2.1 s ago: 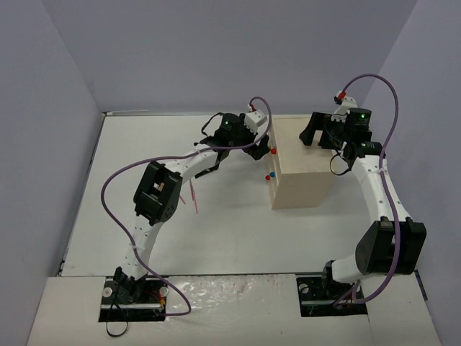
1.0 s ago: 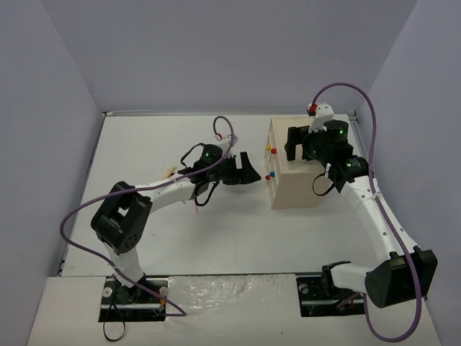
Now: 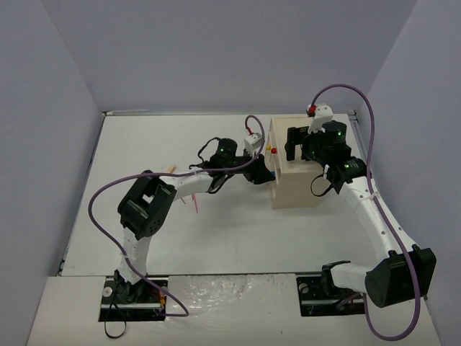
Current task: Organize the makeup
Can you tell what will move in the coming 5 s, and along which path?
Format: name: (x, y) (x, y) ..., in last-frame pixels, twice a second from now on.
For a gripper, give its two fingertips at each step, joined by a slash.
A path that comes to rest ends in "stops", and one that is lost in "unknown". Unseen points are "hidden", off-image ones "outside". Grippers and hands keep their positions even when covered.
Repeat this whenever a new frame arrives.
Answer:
small drawer with blue knob: (284, 174) (285, 174) (284, 175) (274, 178) (269, 178) (261, 179) stops
black makeup tube: hidden hidden hidden hidden hidden hidden hidden (206, 172) (206, 172) (205, 173) (224, 144)
robot's left gripper: (270, 173)/(275, 178) (273, 174)/(276, 178) (274, 175)/(275, 177) (260, 178)/(261, 180) (254, 178)/(255, 180) (245, 179)/(246, 181) (235, 177)/(241, 186) (217, 166)/(231, 177) (201, 167)/(214, 175) (204, 175)/(206, 176) (224, 147)/(226, 147)
robot's right gripper: (286, 146)/(313, 141) (286, 146)/(313, 141) (286, 146)/(313, 141) (290, 144)/(318, 141) (290, 142)/(318, 139) (290, 141)/(318, 139) (290, 141)/(318, 139) (294, 143)/(322, 140) (296, 141)/(326, 137) stops

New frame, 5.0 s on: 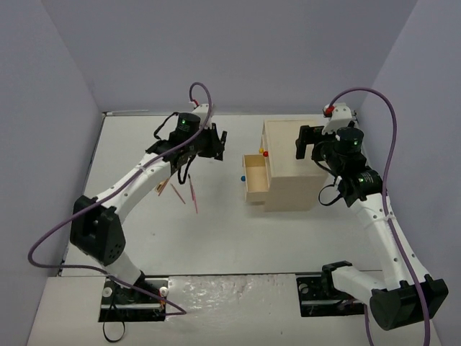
black makeup tube: (223, 142) (249, 169) (262, 170) stops
beige makeup tube: (165, 179) (165, 179) hidden (165, 179) (165, 179) (165, 179) (165, 179) (166, 180) (166, 177) (165, 170) (186, 157)
robot's left gripper: (221, 148)/(223, 149) (250, 168)/(254, 167) (232, 168)/(252, 166) (152, 161)/(171, 162) (158, 173)/(169, 173) (160, 172)/(170, 172) (159, 173)/(167, 173) (160, 176)/(169, 176) (159, 178)/(165, 178) (160, 178)/(162, 178) (192, 146)/(194, 145)

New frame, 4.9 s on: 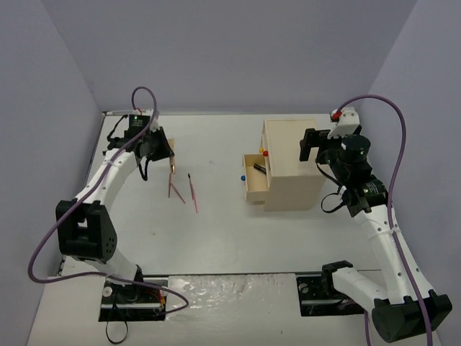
small drawer with blue knob: (259, 179) (259, 179) (259, 179) (259, 179) (259, 179) (262, 178) (275, 177) (281, 177) stops
beige makeup tube: (171, 156) (225, 162) (254, 172) (254, 180) (255, 180) (256, 180) hidden hidden hidden hidden hidden
robot's left gripper: (171, 156)/(174, 155) (243, 156)/(245, 155) (249, 164)/(259, 160) (223, 155)/(248, 156) (218, 167)/(235, 177) (235, 158)/(246, 173) (255, 160)/(265, 175) (249, 158)/(263, 170) (242, 171)/(256, 168) (252, 178)/(259, 174) (259, 180)/(265, 178)
robot's right gripper: (302, 142)/(332, 139) (304, 141)/(335, 139) (307, 140)/(339, 139) (303, 141)/(333, 140) (299, 145)/(326, 145) (294, 146)/(319, 145) (294, 145)/(319, 144) (296, 144)/(322, 144) (301, 141)/(328, 140) (291, 139)/(318, 134) (284, 140)/(311, 134)

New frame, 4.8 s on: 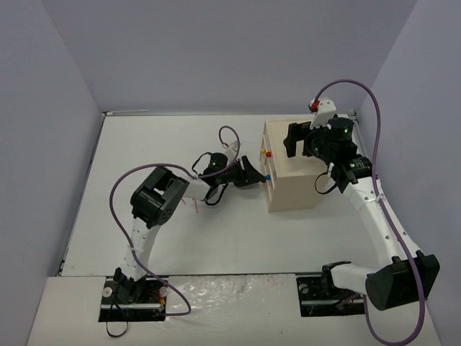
wide drawer with red knob: (278, 181) (281, 181) (282, 181) (280, 180) (277, 179) (268, 177) (260, 177) stops
robot's left gripper: (259, 180)/(264, 177) (262, 180)/(267, 179) (266, 180)/(268, 180) (266, 180)/(267, 180) (263, 178)/(265, 178) (248, 173)/(250, 173) (241, 177)/(242, 176) (226, 172)/(231, 171) (159, 150)/(185, 148) (123, 180)/(151, 176) (118, 181)/(147, 177)
robot's right gripper: (285, 141)/(312, 134) (281, 142)/(308, 135) (280, 143)/(305, 136) (272, 146)/(298, 138) (270, 141)/(298, 133) (273, 136)/(300, 131) (272, 137)/(299, 130) (269, 138)/(297, 130) (247, 136)/(275, 124) (197, 200)/(214, 189) (195, 212)/(202, 207)

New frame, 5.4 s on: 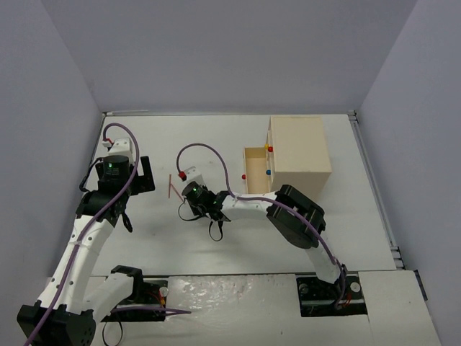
pink brush with black tip: hidden (191, 187) (191, 187) (191, 187) (191, 187) (191, 187) hidden hidden hidden hidden (256, 182)
robot's right gripper: (196, 204)/(200, 202) (206, 196)/(207, 195) (231, 174)/(232, 174) (251, 174)/(254, 173) (228, 170)/(238, 167) (190, 187)/(199, 183) (187, 187)/(192, 186) (200, 184)/(201, 183) (244, 158)/(245, 158) (244, 167)/(254, 164) (185, 180)/(195, 174)

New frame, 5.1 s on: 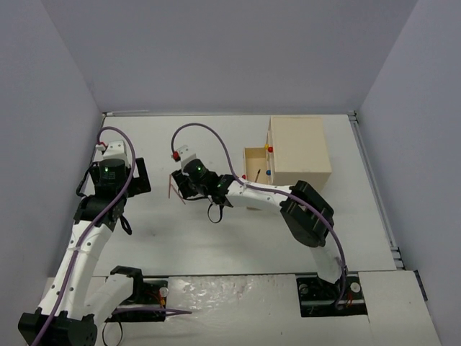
slim pink makeup pencil: (178, 194) hidden hidden hidden hidden hidden (250, 187) stops
slim rose-brown makeup pencil: (169, 186) (169, 186) (168, 186) (166, 185) (166, 186) (166, 186) (166, 186) (166, 186) (180, 184) (210, 179) hidden
robot's left gripper: (111, 184)/(141, 178) (108, 185)/(138, 178) (108, 185)/(138, 178) (109, 185)/(139, 178) (118, 187)/(147, 181) (131, 190)/(158, 185) (151, 182)/(166, 178) (163, 183)/(168, 182) (169, 183)/(171, 183) (231, 163)/(232, 163) (255, 165)/(266, 161)
robot's right gripper: (182, 186)/(191, 180) (177, 201)/(184, 195) (180, 192)/(181, 192) (210, 182)/(211, 181) (252, 167)/(254, 167) (241, 167)/(262, 163) (242, 154)/(271, 149) (248, 159)/(278, 152) (257, 156)/(287, 151) (275, 152)/(307, 149) (298, 141)/(330, 143)

